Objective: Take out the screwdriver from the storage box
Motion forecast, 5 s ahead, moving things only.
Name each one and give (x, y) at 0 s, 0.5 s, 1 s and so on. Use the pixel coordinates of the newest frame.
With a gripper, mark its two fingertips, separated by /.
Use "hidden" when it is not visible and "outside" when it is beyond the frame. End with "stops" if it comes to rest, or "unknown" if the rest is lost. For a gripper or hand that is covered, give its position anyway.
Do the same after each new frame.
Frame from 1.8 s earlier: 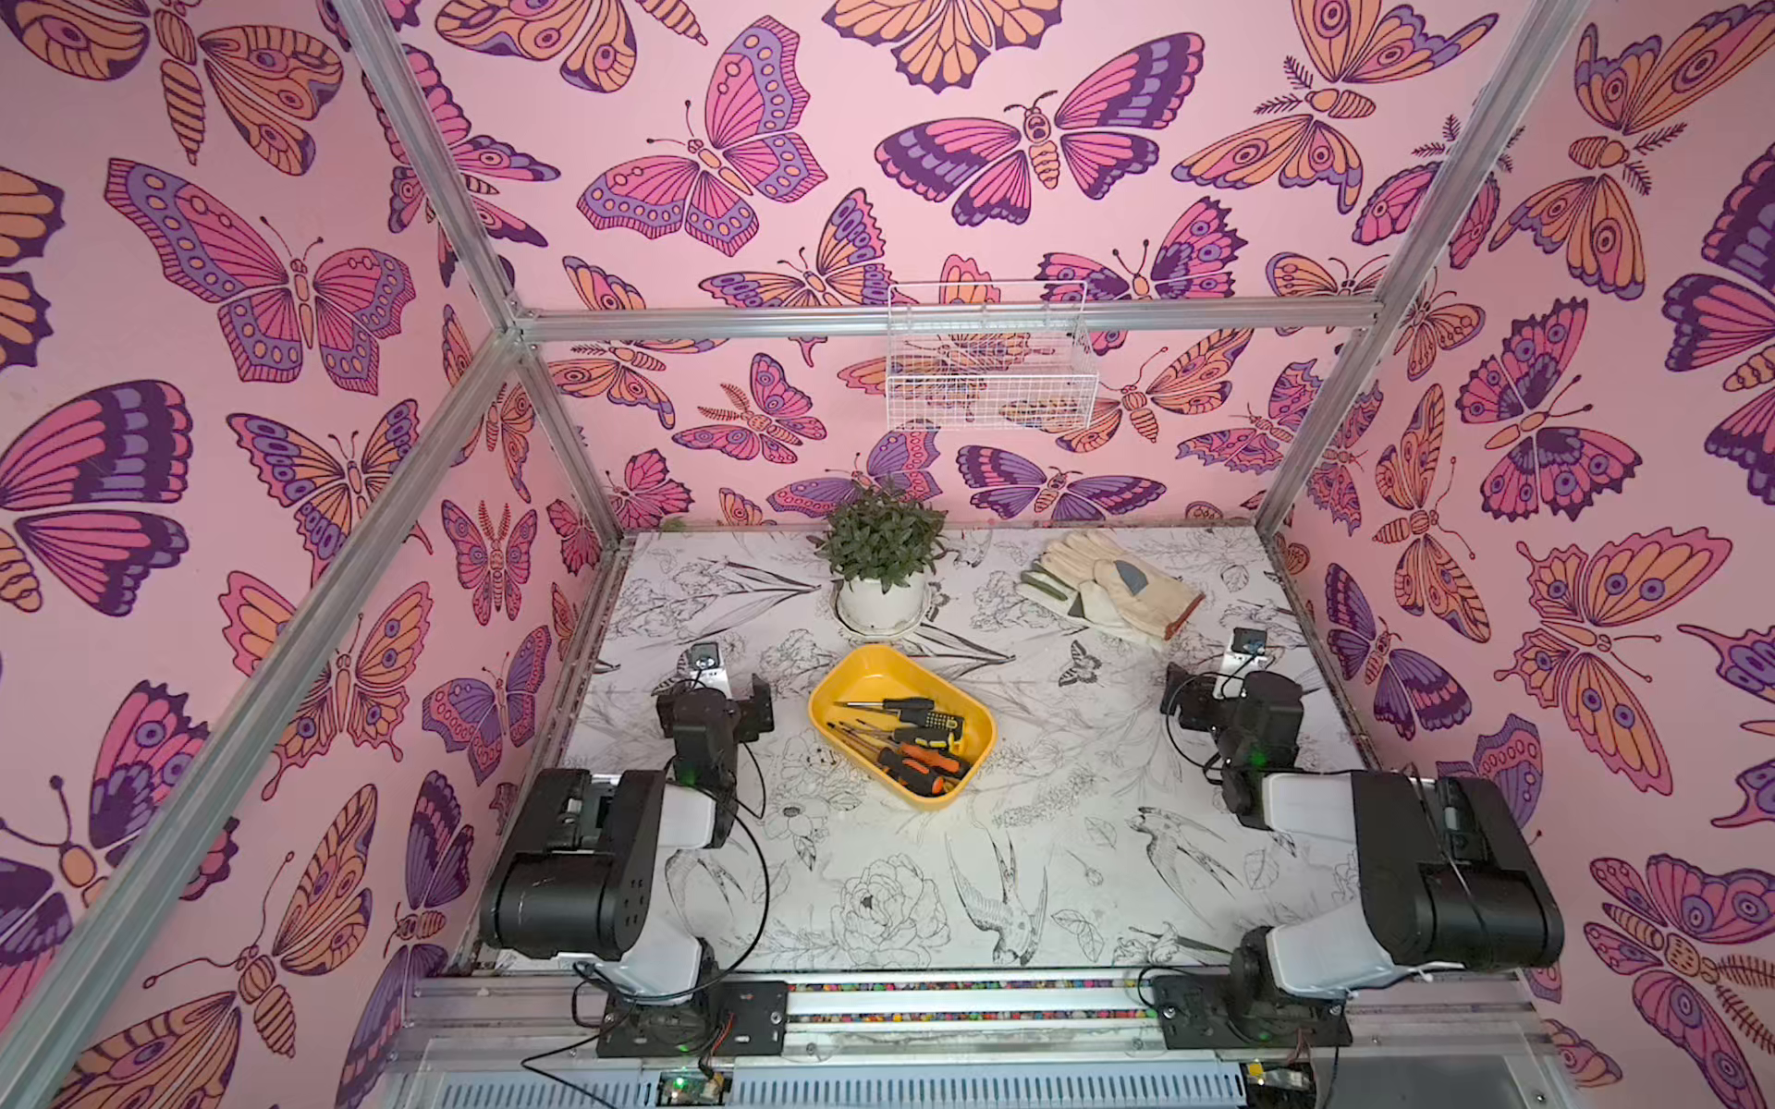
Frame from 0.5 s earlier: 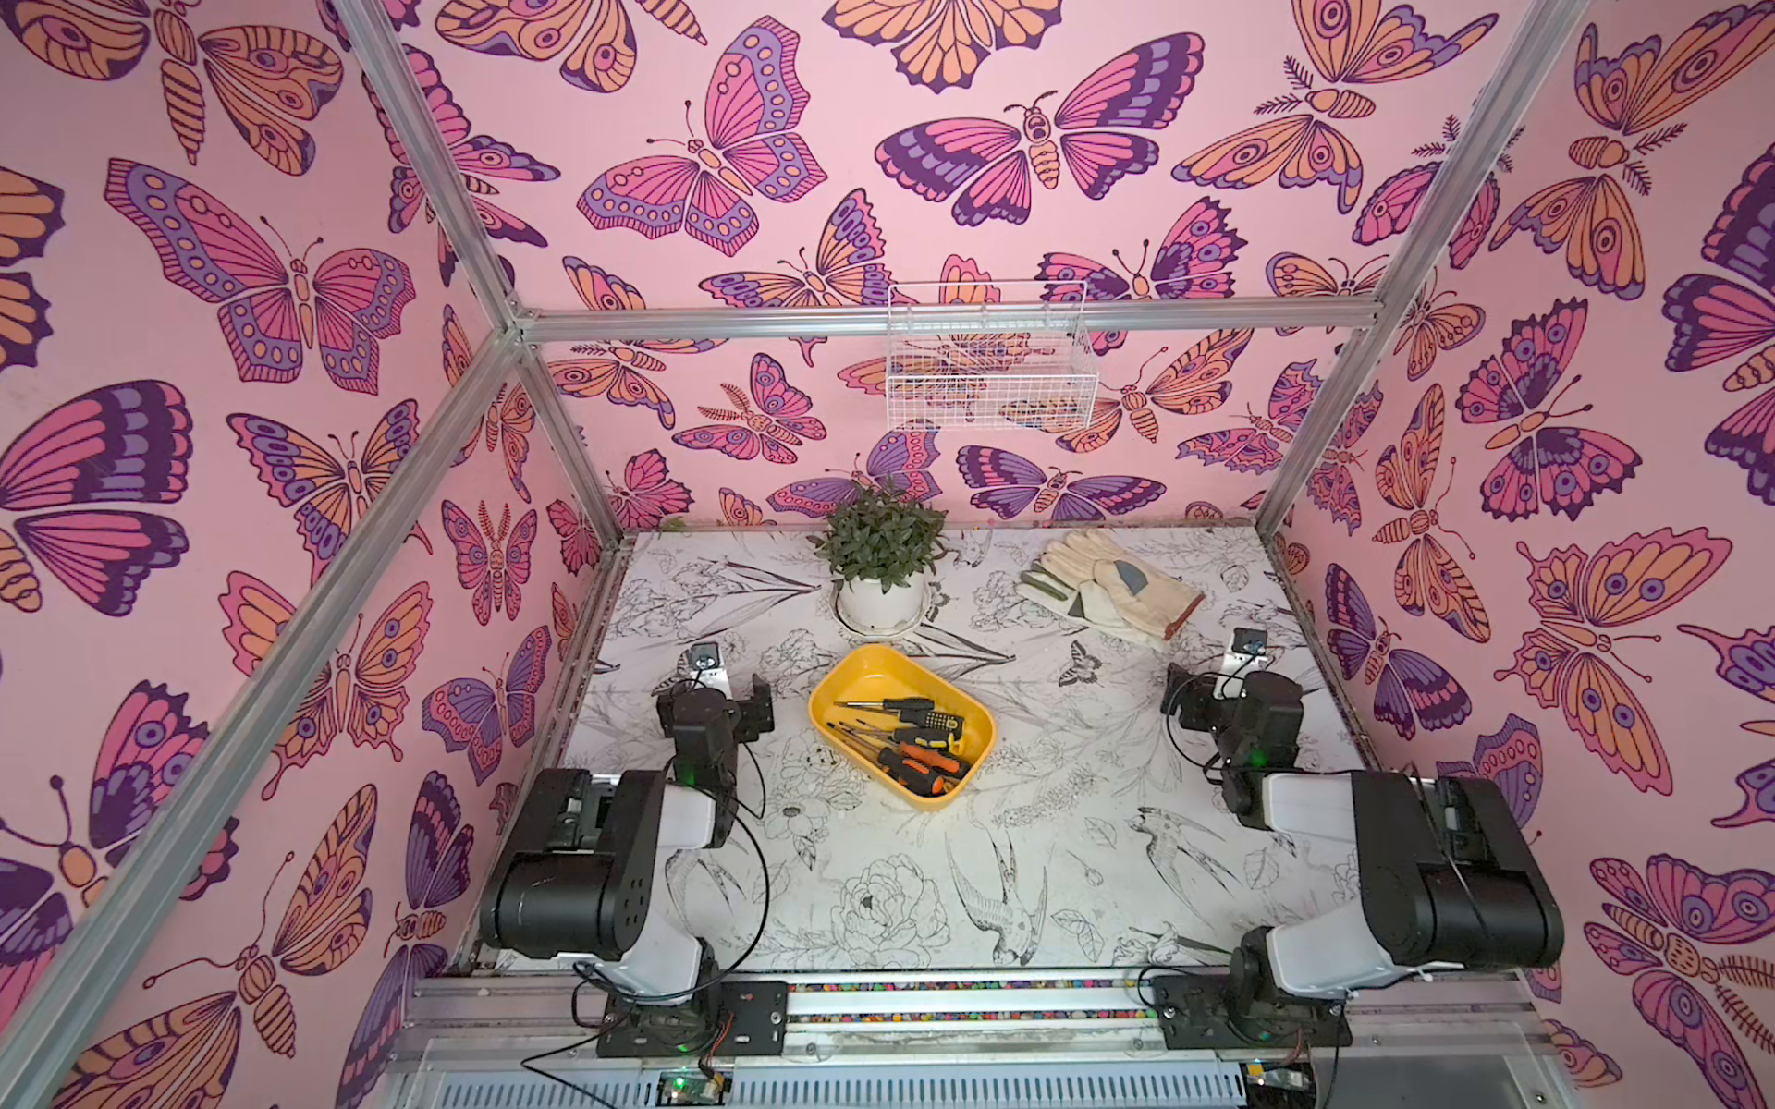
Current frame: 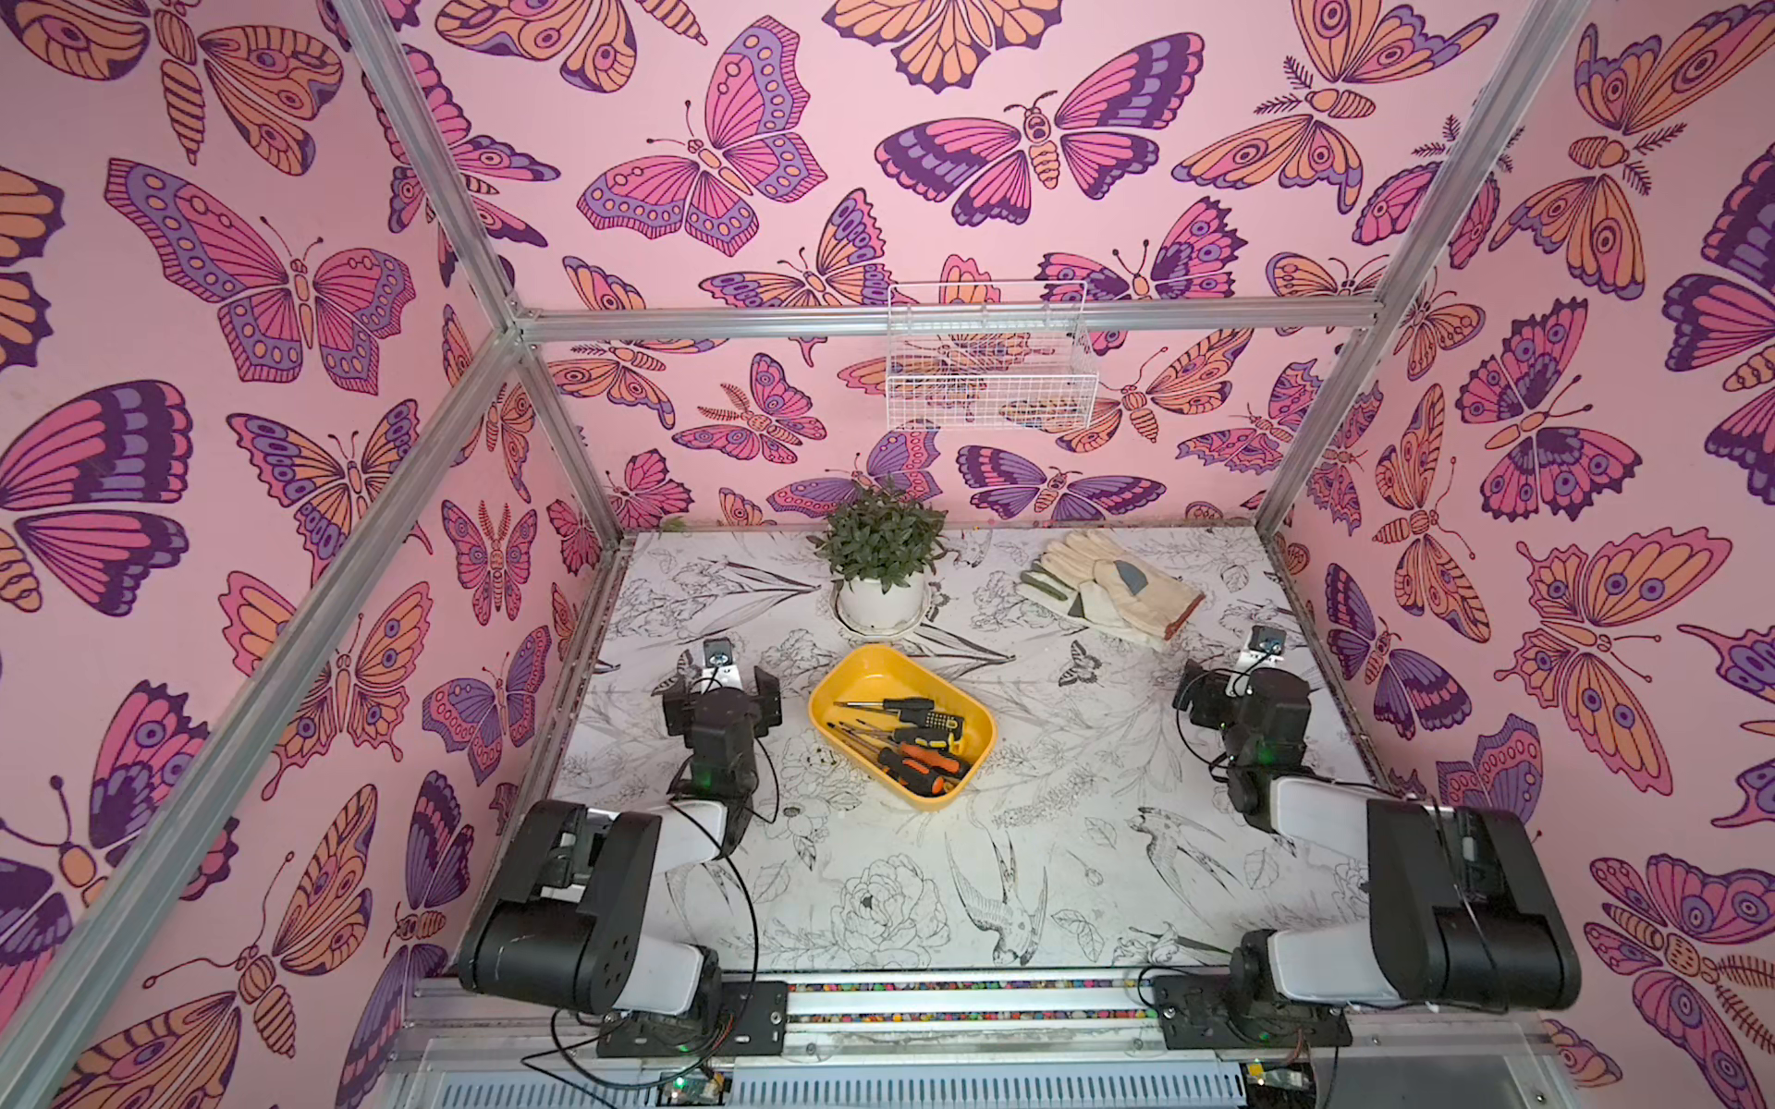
yellow storage box: (901, 724) (901, 724) (901, 724) (901, 724) (904, 728) (905, 735) (904, 735) (908, 736) (918, 737) (929, 737) (935, 737)
robot's left gripper: (685, 680)/(756, 670) (699, 627)/(778, 610) (766, 719)/(832, 696) (794, 736)/(844, 712) (817, 724)/(832, 717) (819, 717)/(825, 714) (811, 690)/(818, 688) (818, 690)/(826, 689) (834, 683)/(841, 683) (852, 673)/(859, 673) (857, 672)/(864, 672)
robot's right gripper: (1187, 664)/(1255, 679) (1183, 612)/(1254, 626) (1101, 656)/(1172, 651) (1059, 680)/(1125, 669) (1054, 676)/(1113, 665) (1025, 696)/(1078, 679) (946, 739)/(990, 716) (912, 760)/(943, 741) (897, 773)/(922, 757) (909, 773)/(933, 759) (922, 764)/(934, 758)

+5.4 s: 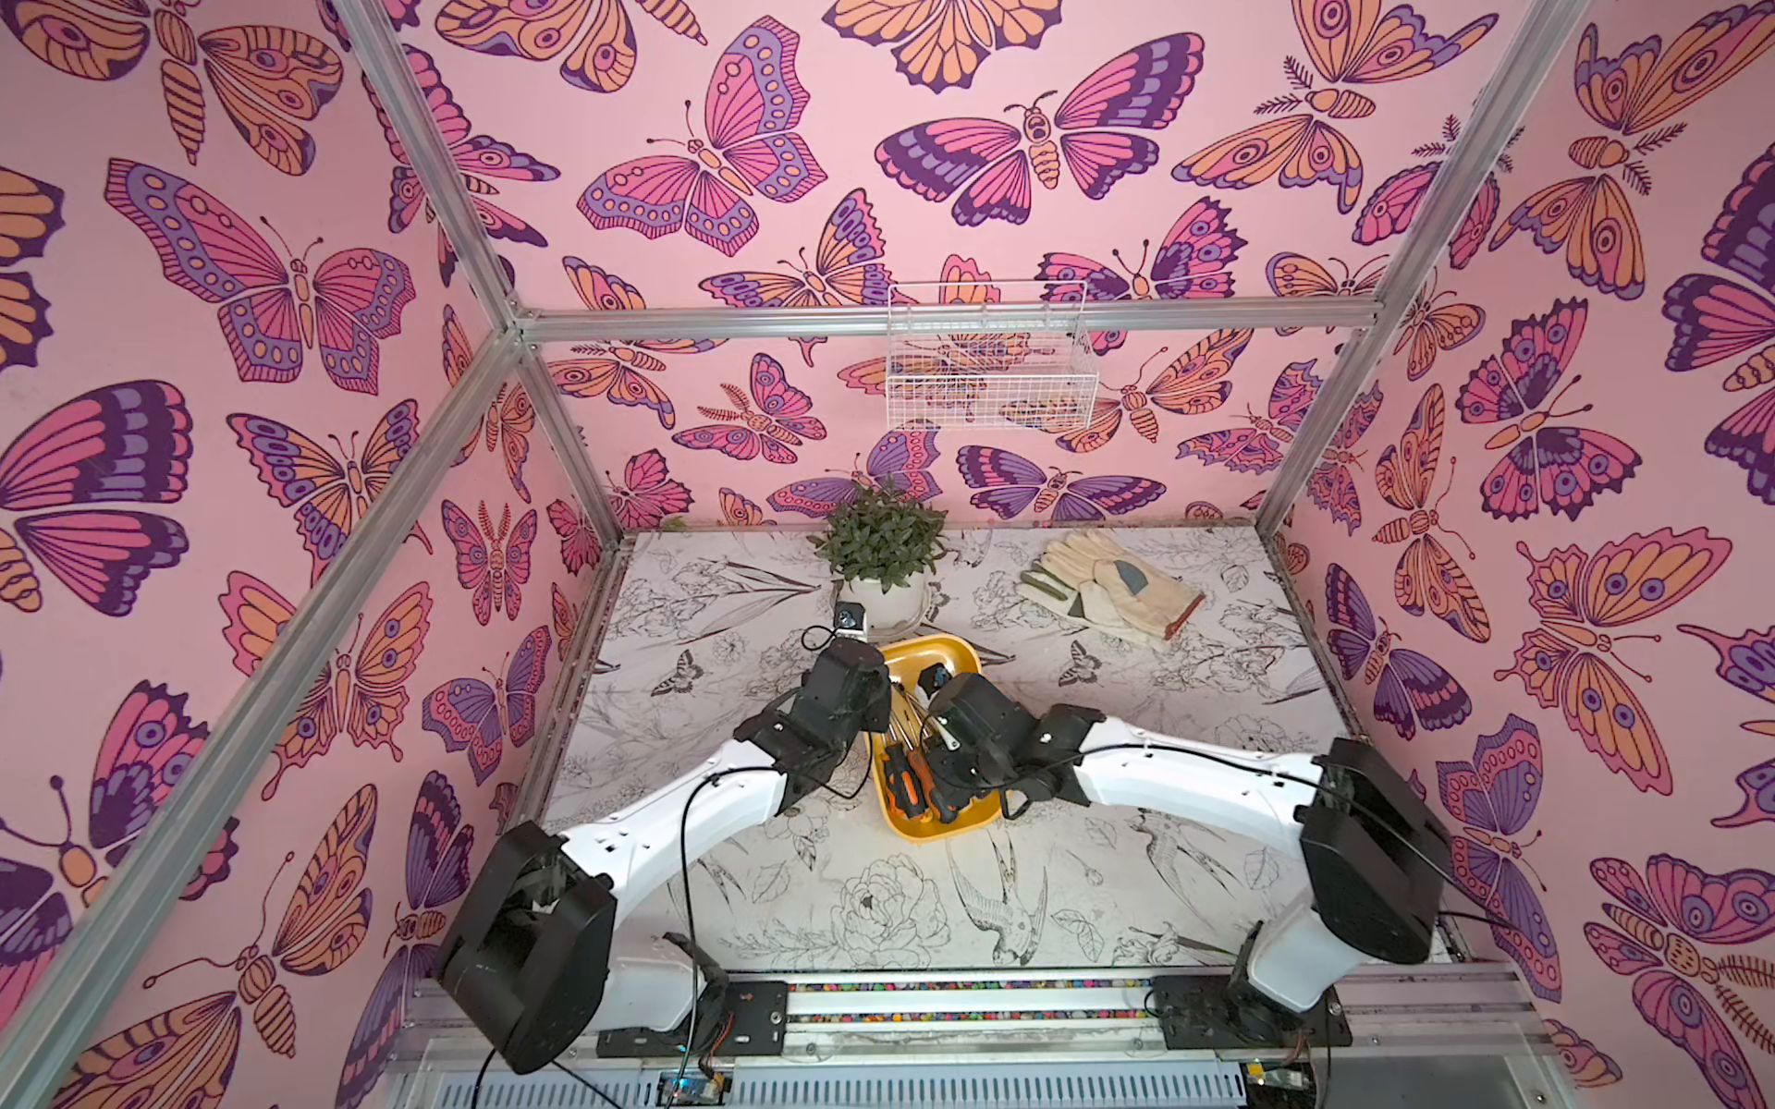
black and yellow screwdriver: (940, 737) (996, 749) (1068, 764) (1035, 775) (1014, 772) stops
robot's right gripper: (932, 766)/(944, 759) (979, 761)/(992, 755) (1067, 787)/(1081, 785) (1020, 793)/(1034, 792) (1011, 791)/(1024, 791) (1006, 787)/(1019, 788) (1003, 787)/(1020, 788) (998, 784)/(1026, 786) (1000, 770)/(1035, 772) (948, 746)/(989, 732) (924, 783)/(958, 767)

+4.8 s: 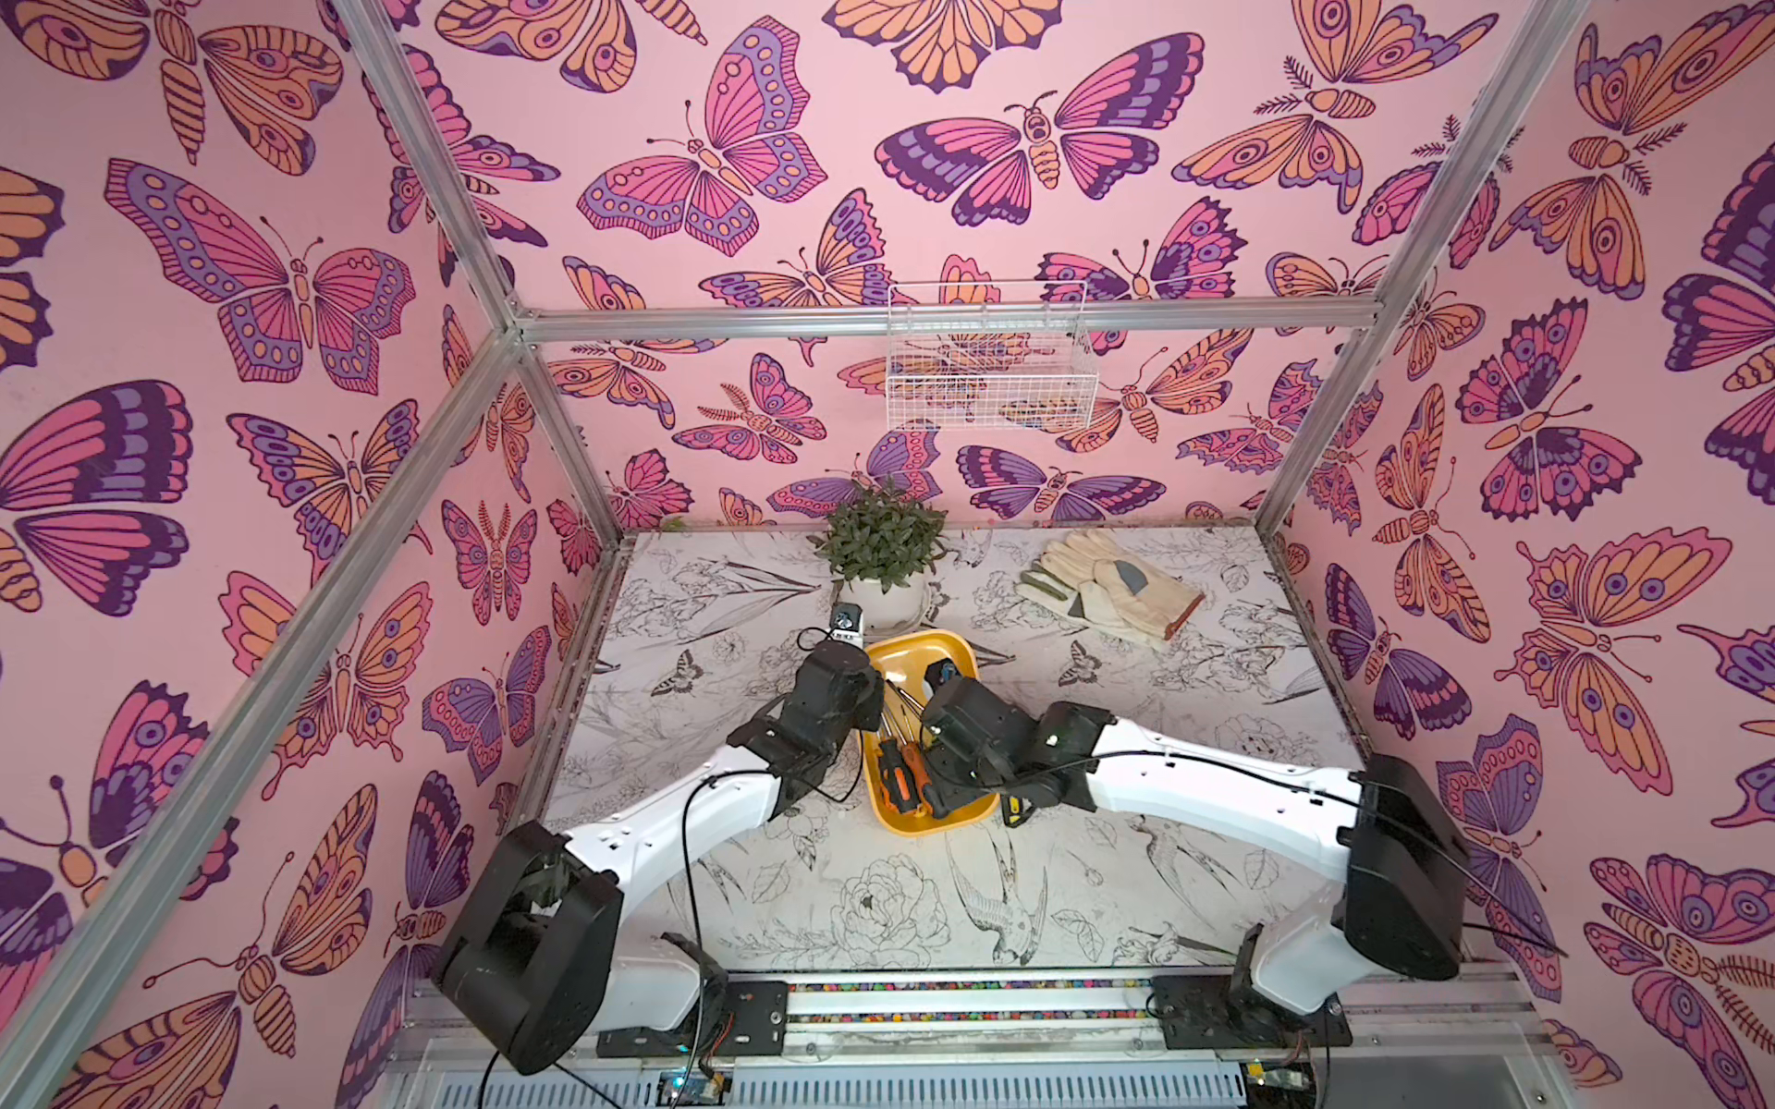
orange and black screwdriver: (918, 760) (918, 760) (918, 760) (918, 760) (918, 760) (926, 760) (972, 760) (1009, 763) (1036, 771) stops
robot's right gripper: (927, 770)/(964, 754) (914, 785)/(943, 771) (916, 772)/(938, 764) (904, 772)/(926, 763) (904, 767)/(919, 761) (917, 762)/(932, 756) (941, 755)/(957, 750) (1009, 763)/(1026, 760) (1032, 774)/(1048, 772) stops

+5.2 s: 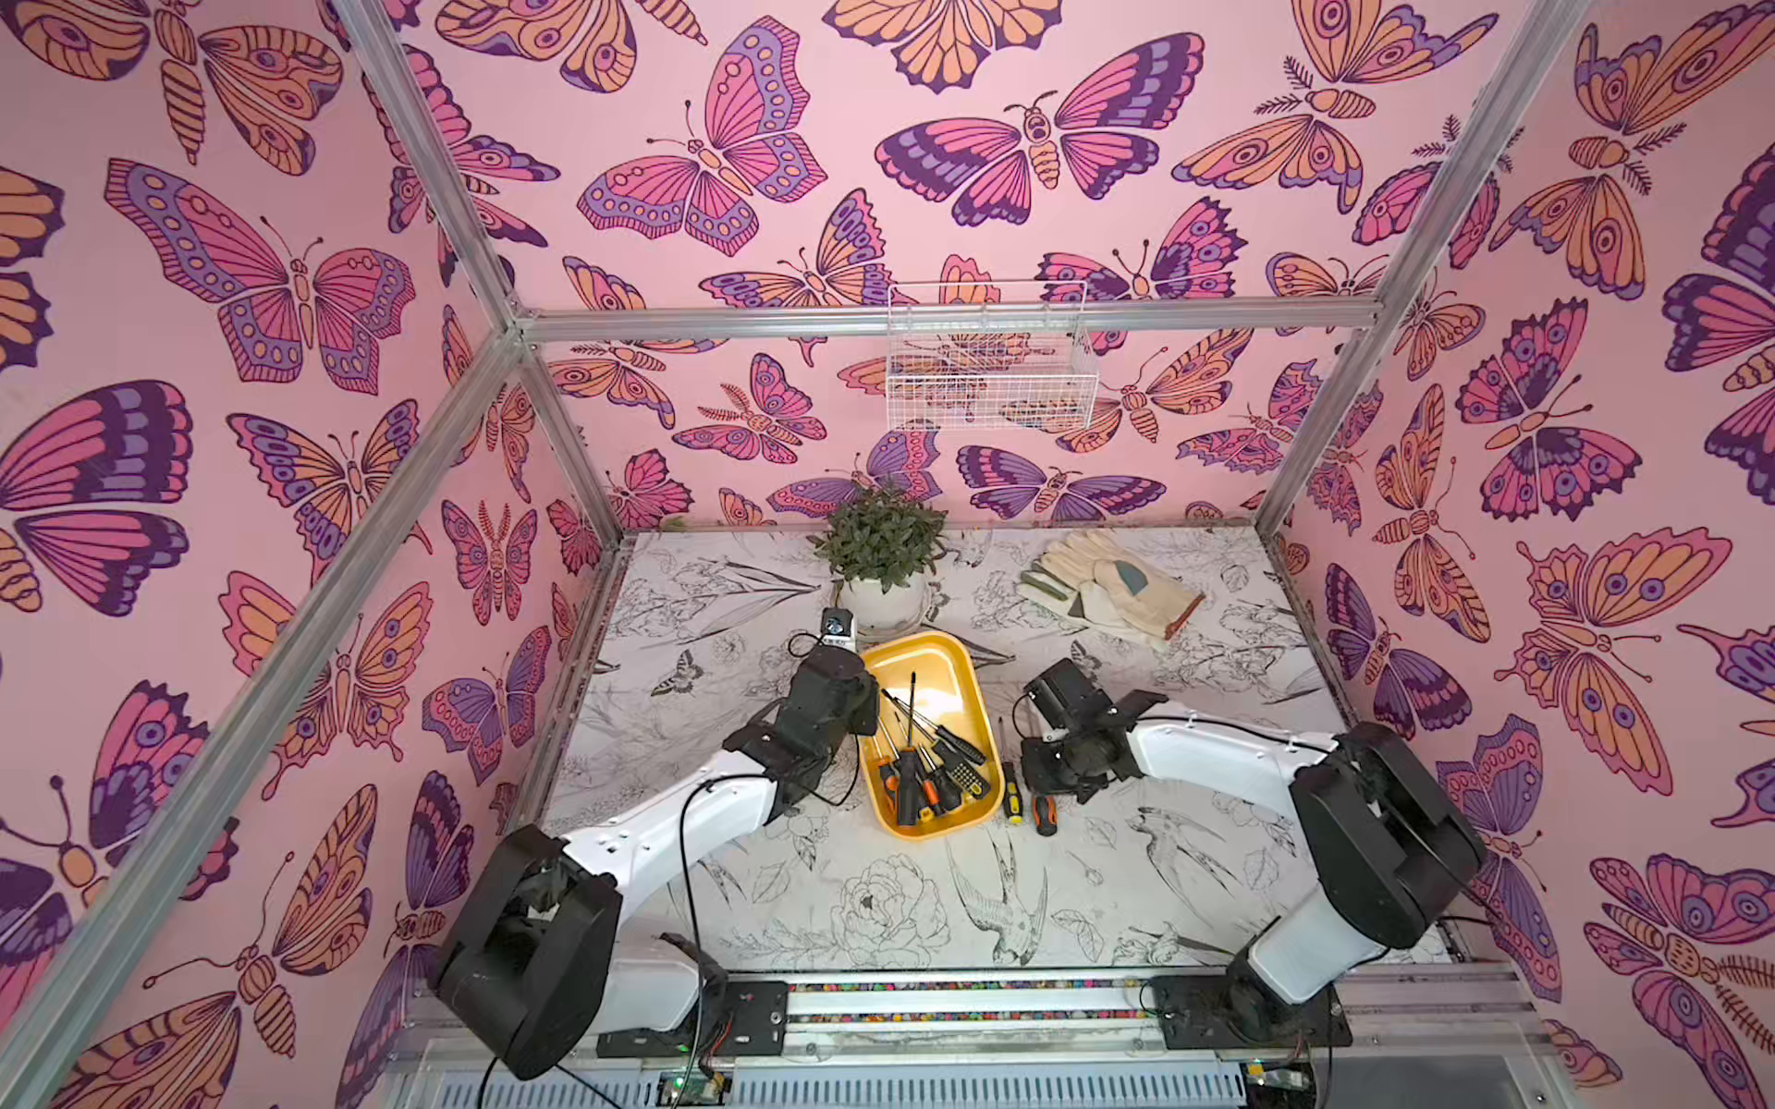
robot's right gripper: (1027, 780)/(1042, 780) (1025, 781)/(1040, 781) (1019, 775)/(1034, 776) (1019, 774)/(1033, 775) (1019, 774)/(1033, 775) (1017, 773)/(1035, 775) (1017, 773)/(1036, 774) (1023, 770)/(1043, 772) (996, 770)/(1022, 767) (920, 782)/(947, 777) (895, 771)/(922, 767)

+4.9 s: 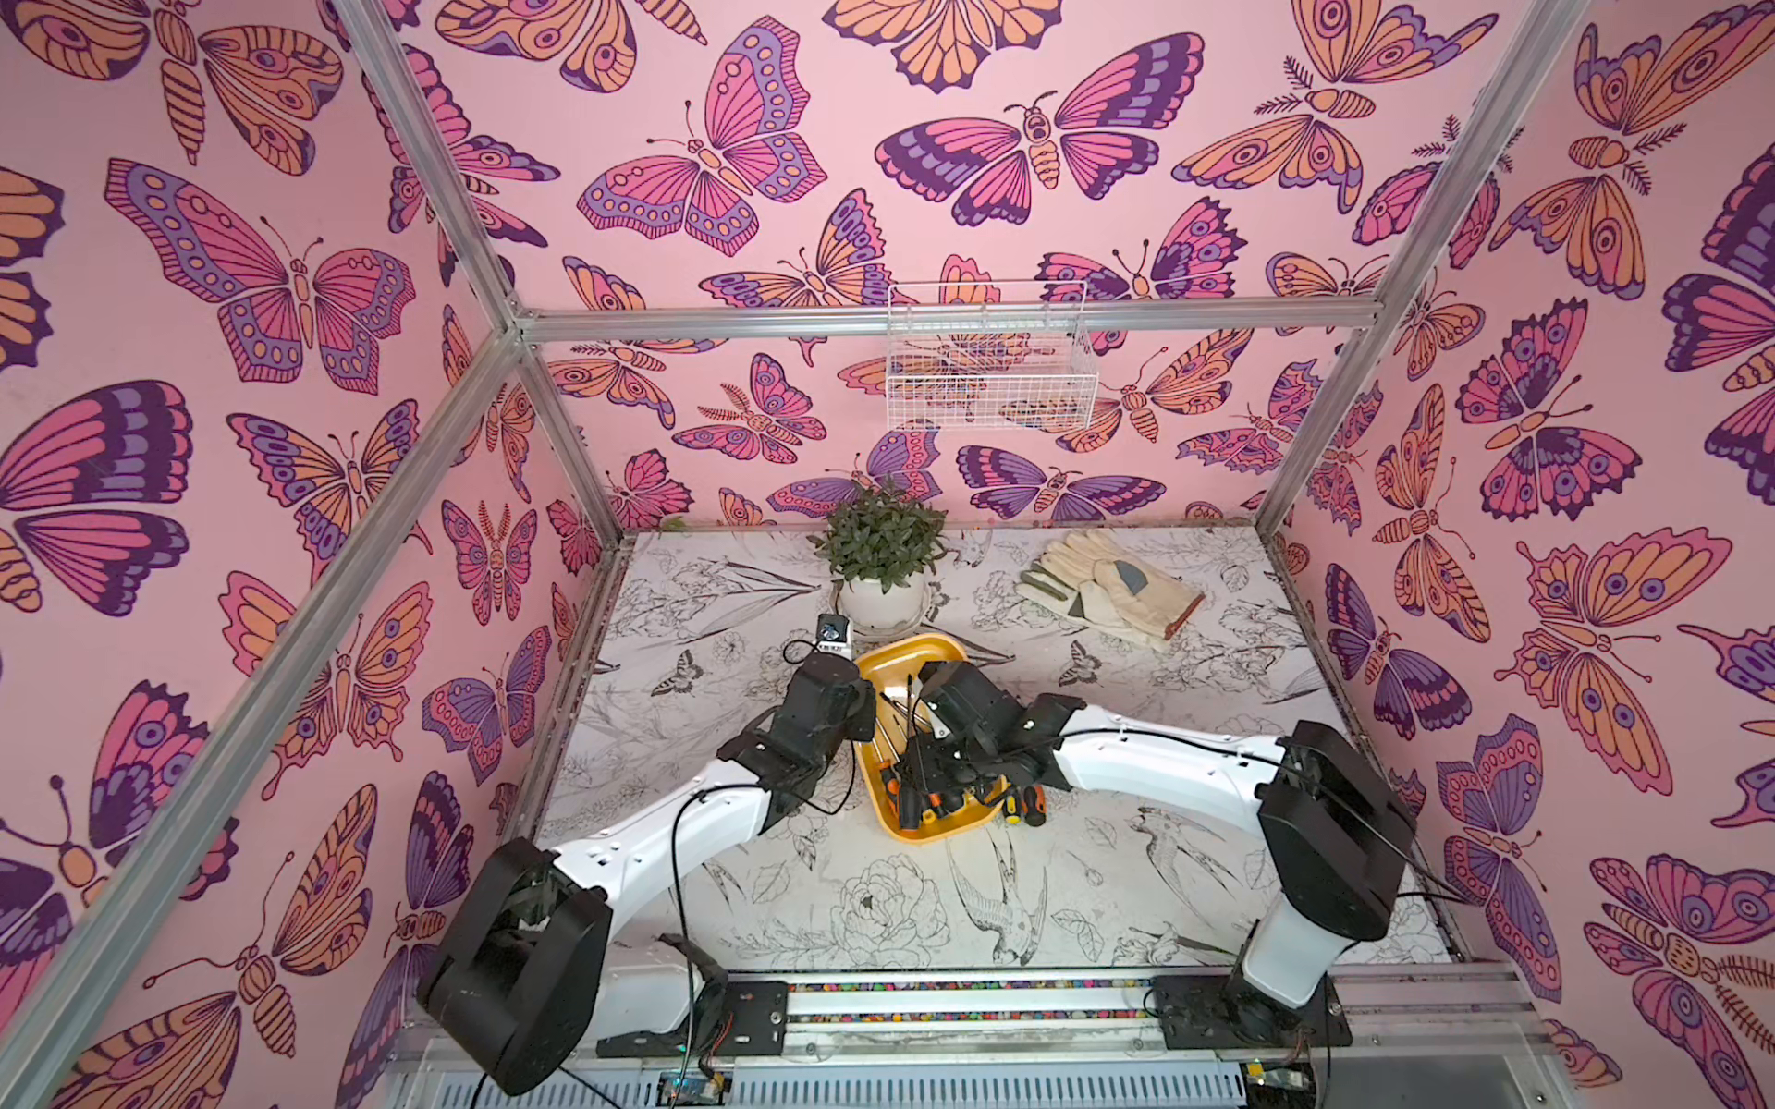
long black screwdriver with orange cap: (910, 757) (910, 757) (908, 757) (907, 757) (911, 756) (928, 749) (985, 740) (1057, 751) (1074, 761) (1068, 762) (1059, 765)
robot's right gripper: (899, 772)/(926, 769) (888, 774)/(914, 771) (891, 775)/(910, 772) (892, 774)/(906, 773) (899, 774)/(913, 773) (913, 767)/(926, 766) (970, 750)/(984, 748) (1053, 761)/(1068, 760) (1065, 773)/(1081, 773) (1055, 777)/(1070, 777) (1047, 777)/(1061, 778)

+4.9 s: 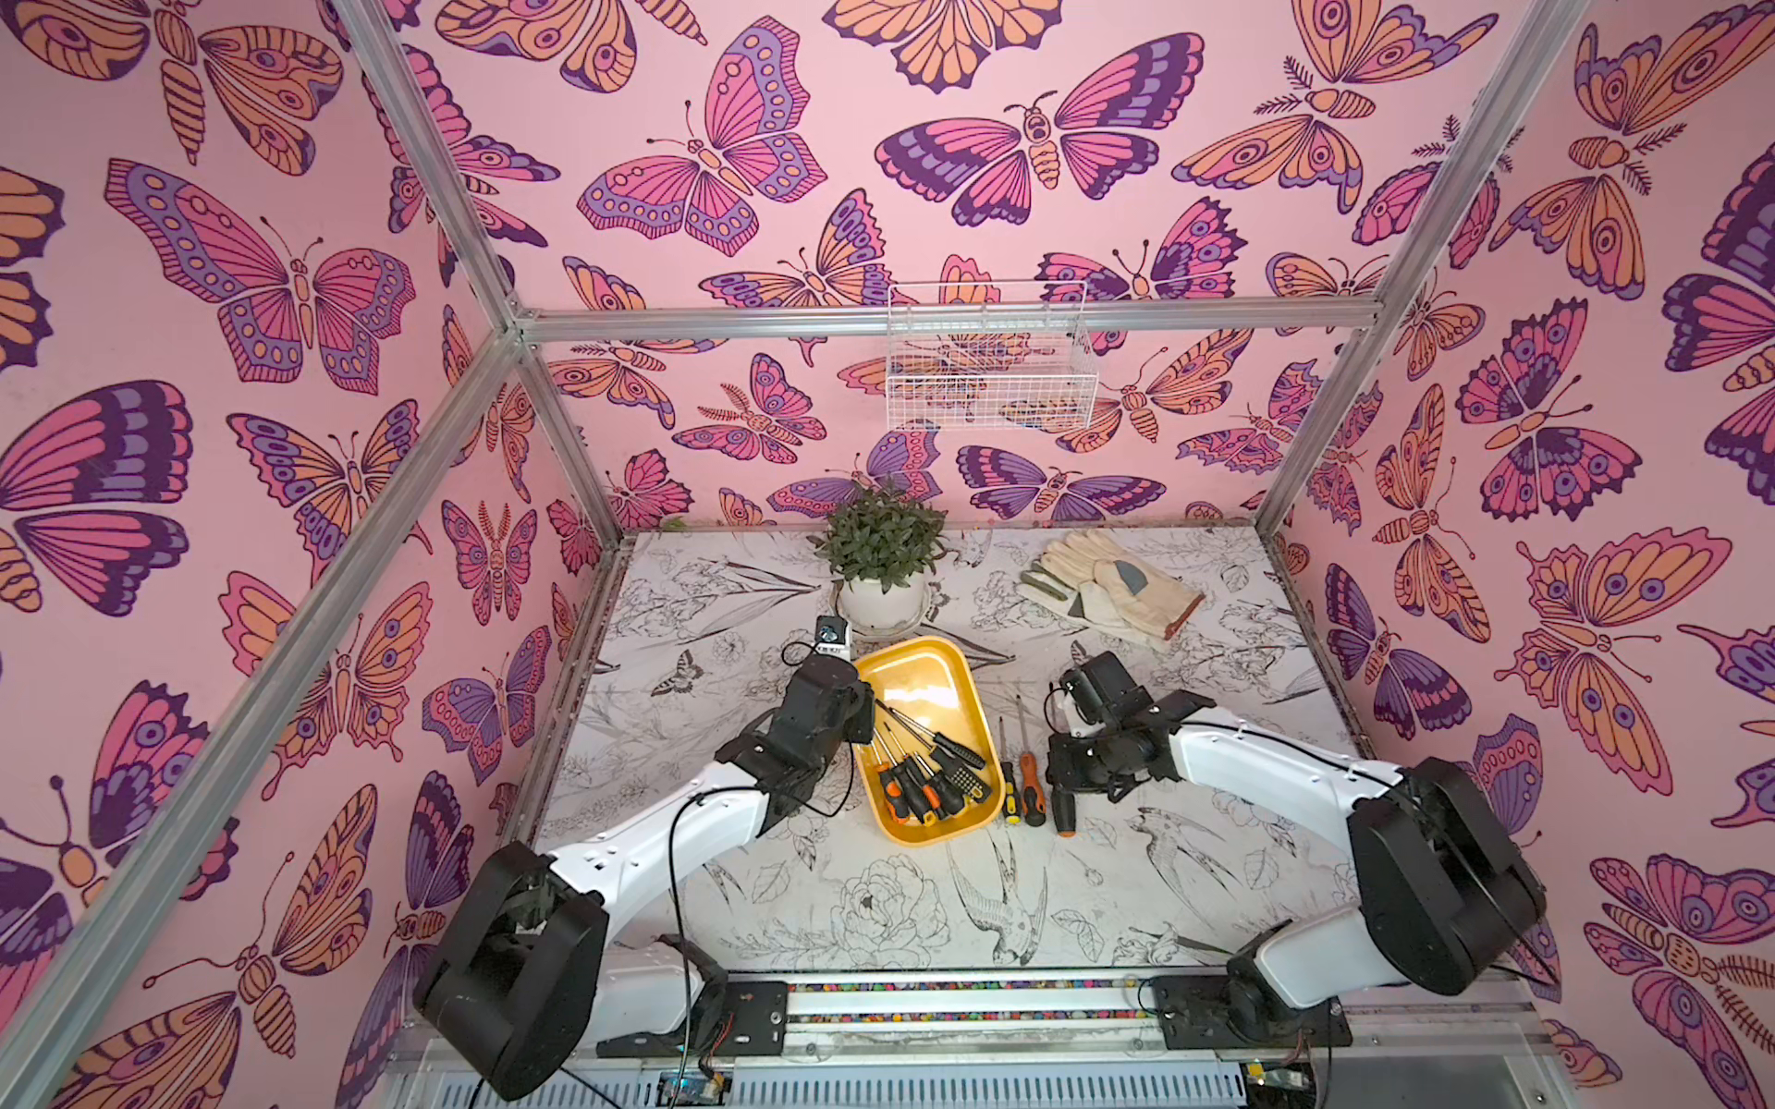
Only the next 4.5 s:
robot's right gripper: (1048, 778)/(1062, 778) (1044, 779)/(1058, 779) (1043, 778)/(1057, 779) (1041, 778)/(1056, 779) (1042, 781)/(1060, 782) (1040, 779)/(1060, 780) (1043, 772)/(1065, 773) (1028, 750)/(1051, 748) (960, 759)/(982, 751) (947, 765)/(967, 755)

